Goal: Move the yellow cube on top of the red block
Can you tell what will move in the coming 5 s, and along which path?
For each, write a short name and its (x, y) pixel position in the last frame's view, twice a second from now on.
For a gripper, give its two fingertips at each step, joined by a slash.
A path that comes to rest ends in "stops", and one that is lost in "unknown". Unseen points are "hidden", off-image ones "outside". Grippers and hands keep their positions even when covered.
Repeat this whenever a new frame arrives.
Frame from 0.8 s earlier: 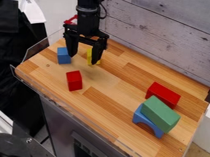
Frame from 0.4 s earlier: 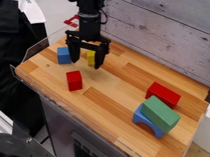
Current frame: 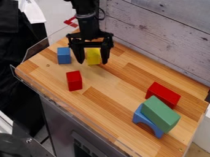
yellow cube: (94, 56) (93, 56) (93, 56) (93, 56) (94, 57) (104, 55) (121, 62) (139, 71) (155, 77) (167, 79) (168, 89)
black robot gripper: (81, 63)/(105, 64) (83, 61)/(106, 61) (84, 59)/(107, 58) (86, 58)/(107, 56) (87, 59)/(104, 58) (96, 55)/(112, 58) (113, 60)/(130, 67) (130, 70)/(148, 78) (146, 75)/(164, 84) (157, 77)/(176, 86) (158, 87)/(177, 96)

